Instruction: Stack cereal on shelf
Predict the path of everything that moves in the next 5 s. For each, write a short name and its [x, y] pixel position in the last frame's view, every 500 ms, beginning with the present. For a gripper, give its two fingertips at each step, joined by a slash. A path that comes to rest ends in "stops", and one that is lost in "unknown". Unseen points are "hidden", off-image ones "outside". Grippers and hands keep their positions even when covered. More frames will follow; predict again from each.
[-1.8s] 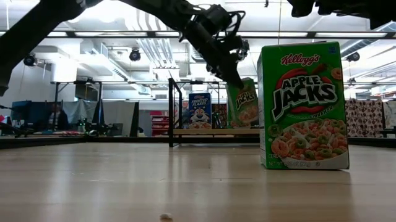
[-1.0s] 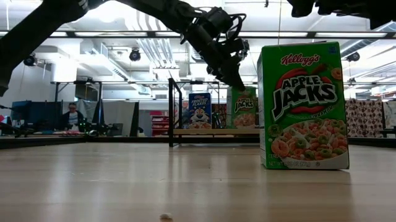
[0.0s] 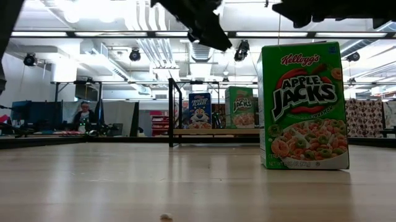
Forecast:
robot's left gripper: [224, 48]/[228, 45] [194, 38]/[197, 32] [165, 21]/[166, 10] [152, 14]/[151, 2] [153, 15]/[152, 4] [153, 16]/[152, 4] [153, 17]/[152, 5] [153, 17]/[152, 5] [153, 17]/[153, 6] [153, 19]/[152, 8] [153, 21]/[152, 9]
robot's right gripper: outside/[272, 6] [263, 15]/[261, 23] [245, 48]/[246, 50] [240, 75]/[237, 76] [238, 88]/[235, 89] [238, 95]/[236, 96] [240, 95]/[238, 96] [240, 95]/[240, 96] [237, 82]/[238, 84] [222, 39]/[226, 48] outside/[244, 17]

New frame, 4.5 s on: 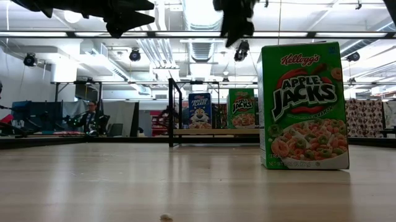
green Apple Jacks cereal box: [303, 106] [303, 106] [303, 106] [303, 106] [303, 106] [294, 99] [279, 86] [240, 80] [242, 91] [244, 102] [245, 105]
robot's right gripper: [222, 39]/[226, 48] outside/[244, 17] [310, 4]/[298, 21] [300, 28]/[287, 47] [324, 64]/[305, 76] [317, 63]/[304, 73] [291, 47]/[283, 59] [249, 58]/[246, 62] [253, 79]/[250, 80] [248, 87]/[246, 88] [249, 90]/[247, 91]

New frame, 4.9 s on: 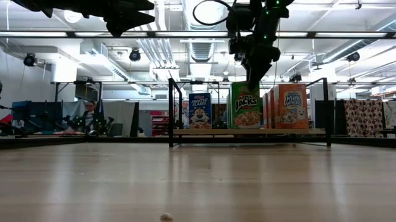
robot's left gripper: [153, 18]/[152, 8] [153, 18]/[152, 8] [153, 18]/[152, 8] [153, 18]/[152, 8] [153, 19]/[152, 8] [153, 19]/[152, 7] [161, 38]/[162, 25] [157, 44]/[162, 25] [83, 40]/[83, 22] [0, 37]/outside outside
robot's right gripper: [249, 90]/[247, 91] [249, 90]/[247, 91] [249, 90]/[246, 90] [250, 83]/[247, 84] [245, 56]/[243, 60] [234, 52]/[234, 52] [235, 31]/[235, 31] [257, 13]/[256, 13] stops

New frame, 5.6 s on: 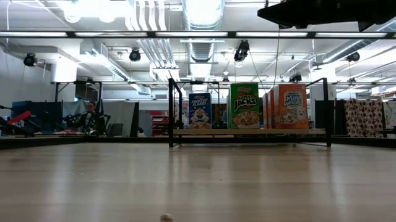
blue Frosted Flakes cereal box: hidden hidden hidden hidden hidden [138, 45] [190, 71] [197, 91] [201, 104] [200, 108] [201, 109]
robot's left gripper: outside outside outside outside outside [146, 31]/[143, 26] [185, 61]/[184, 60] [196, 78]/[195, 77] [199, 91]/[198, 91] [200, 93]/[200, 94] [200, 82]/[199, 84]
robot's right gripper: [258, 12]/[257, 12] [258, 13]/[258, 13] [258, 14]/[258, 15] [259, 15]/[258, 15] [261, 16]/[260, 16] [268, 19]/[267, 19] [273, 17]/[272, 18] stops

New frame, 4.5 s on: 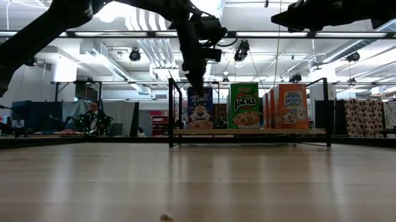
robot's left gripper: [200, 93]/[199, 94] [200, 84]/[199, 86] [205, 64]/[205, 60] [210, 82]/[212, 79] [209, 90]/[213, 91] [196, 94]/[198, 95] [196, 94]/[198, 95] [194, 64]/[195, 63] [179, 44]/[181, 43] [168, 52]/[169, 52] [164, 55]/[164, 55]
robot's right gripper: [273, 18]/[272, 18] [273, 18]/[272, 18] [272, 18]/[271, 19] [273, 20]/[272, 20] [273, 20]/[272, 20] [273, 20]/[272, 20] [273, 20]/[272, 20] [264, 24]/[264, 24] [232, 46]/[232, 46] [211, 73]/[211, 73] [208, 86]/[208, 86]

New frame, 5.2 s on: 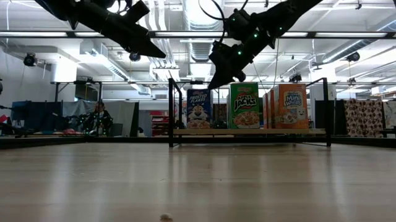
robot's right gripper: [208, 89]/[208, 89] [209, 89]/[209, 89] [207, 90]/[207, 90] [206, 88]/[206, 88] [197, 75]/[197, 75] [188, 81]/[188, 81] [190, 83]/[190, 83] [192, 87]/[192, 87] [194, 89]/[194, 89] [195, 87]/[195, 87] [202, 50]/[202, 50]

